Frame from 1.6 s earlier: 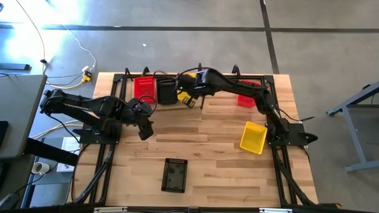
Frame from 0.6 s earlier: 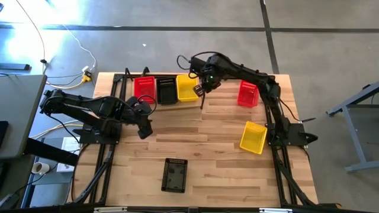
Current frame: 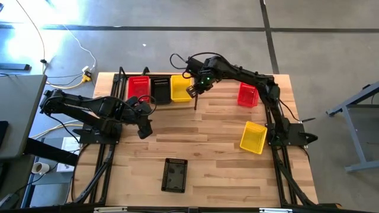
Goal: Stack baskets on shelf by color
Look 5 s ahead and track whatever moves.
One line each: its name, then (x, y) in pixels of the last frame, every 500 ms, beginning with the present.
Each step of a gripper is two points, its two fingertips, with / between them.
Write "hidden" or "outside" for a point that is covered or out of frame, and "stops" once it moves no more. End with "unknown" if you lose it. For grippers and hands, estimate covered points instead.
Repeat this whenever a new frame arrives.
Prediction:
yellow plastic basket: (253, 138) (253, 138) (253, 138) (253, 138) (253, 138) (253, 138) (253, 138) (253, 138) (255, 138) (254, 138) (234, 137)
robot's left gripper: (149, 114)/(152, 120) (149, 114)/(152, 120) (149, 115)/(152, 120) (149, 115)/(152, 120) (149, 115)/(152, 120) (149, 115)/(152, 120) (149, 115)/(152, 120) (149, 115)/(152, 120) (149, 115)/(152, 120) (149, 118)/(152, 123) (148, 124)/(152, 130)
robot's right gripper: (199, 93)/(201, 91) (213, 88)/(216, 86) (228, 97)/(231, 95) (247, 113)/(250, 112) (253, 119)/(256, 118) (252, 121)/(254, 119) (252, 123)/(253, 120) (251, 125)/(252, 122) (250, 125)/(251, 122) (254, 122)/(254, 122) (239, 123)/(239, 123)

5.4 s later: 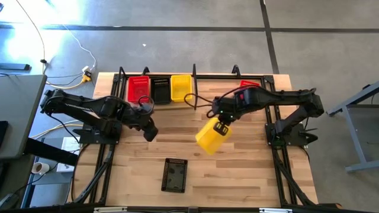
yellow plastic basket: (213, 135) (201, 123) (196, 122) (195, 129) (195, 135) (192, 138) (190, 139) (189, 140) (185, 129) (181, 115) (178, 89)
robot's left gripper: (153, 125)/(158, 130) (173, 129)/(177, 134) (175, 133)/(176, 141) (175, 139)/(172, 148) (179, 138)/(175, 146) (181, 138)/(177, 145) (178, 140)/(175, 143) (175, 146)/(175, 146) (174, 143)/(174, 143) (176, 130)/(176, 130) (176, 103)/(176, 103)
robot's right gripper: (220, 120)/(220, 120) (209, 109)/(209, 109) (209, 103)/(209, 103) (207, 116)/(207, 116) (205, 123)/(205, 123) (203, 127)/(203, 127) (200, 127)/(200, 127) (197, 127)/(197, 127) (196, 126)/(200, 124) (202, 110)/(206, 106) (214, 93)/(217, 89)

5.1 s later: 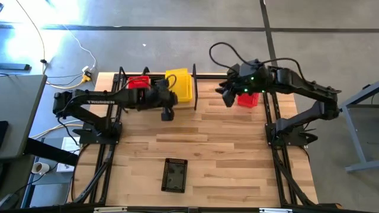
robot's left gripper: (177, 99)/(177, 99) (180, 93)/(180, 93) (181, 96)/(181, 96) (180, 95)/(180, 95) (181, 96)/(181, 96) (180, 93)/(181, 95) (181, 92)/(181, 96) (182, 92)/(182, 96) (184, 92)/(184, 94) (189, 79)/(190, 84) (182, 66)/(184, 74)
robot's right gripper: (215, 90)/(218, 86) (218, 83)/(221, 79) (219, 81)/(222, 77) (219, 82)/(222, 77) (219, 82)/(223, 78) (219, 82)/(223, 78) (219, 82)/(223, 78) (219, 82)/(223, 78) (219, 82)/(223, 78) (225, 80)/(230, 77) (240, 74)/(246, 74)

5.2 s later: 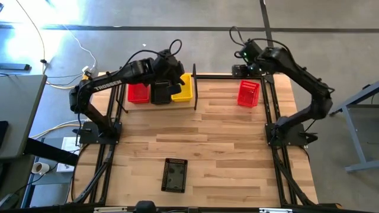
red plastic basket: (249, 93) (249, 93) (249, 93) (249, 93) (248, 93) (242, 94) (232, 98) (223, 113) (215, 127) (208, 130) (207, 132)
robot's left gripper: (178, 66)/(180, 74) (176, 69)/(178, 77) (176, 68)/(178, 75) (176, 68)/(178, 75) (176, 68)/(178, 75) (176, 68)/(178, 75) (184, 83)/(185, 91) (189, 105)/(187, 113) (191, 127)/(187, 135) (193, 136)/(190, 143) (193, 137)/(190, 142)
robot's right gripper: (241, 74)/(247, 73) (247, 75)/(252, 75) (248, 80)/(251, 77) (249, 85)/(251, 81) (249, 87)/(251, 84) (252, 86)/(253, 85) (243, 90)/(243, 90) (236, 109)/(236, 109) (224, 121)/(224, 121) (217, 123)/(217, 123) (218, 124)/(218, 124)

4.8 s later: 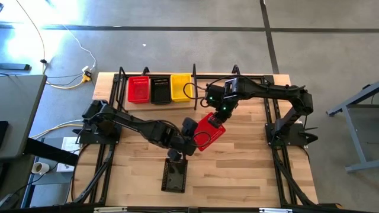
red plastic basket: (207, 131) (207, 133) (202, 128) (191, 118) (173, 100) (157, 90) (144, 87) (138, 86) stops
robot's left gripper: (194, 135)/(191, 142) (192, 140)/(191, 140) (188, 138)/(188, 138) (183, 129)/(183, 129) (166, 111)/(166, 111) (148, 101)/(148, 101) (138, 99)/(138, 99) (134, 95)/(134, 95) stops
robot's right gripper: (217, 123)/(217, 123) (217, 124)/(217, 124) (214, 121)/(216, 119) (212, 113)/(216, 109) (210, 104)/(214, 101) (210, 97)/(214, 94) (212, 92)/(216, 89) stops

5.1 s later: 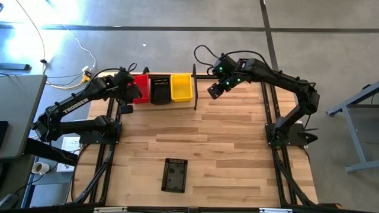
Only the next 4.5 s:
robot's left gripper: (134, 95)/(134, 98) (133, 91)/(135, 96) (140, 107)/(142, 111) (141, 121)/(144, 124) (147, 135)/(151, 137) (157, 152)/(161, 154) (160, 162)/(164, 164) (163, 164)/(168, 166) (168, 162)/(168, 162) (177, 154)/(177, 154)
robot's right gripper: (212, 92)/(216, 90) (209, 97)/(212, 94) (202, 109)/(205, 106) (201, 117)/(204, 113) (202, 124)/(204, 120) (202, 124)/(204, 119) (203, 124)/(205, 119) (204, 124)/(206, 119) (204, 139)/(205, 133) (200, 159)/(198, 152)

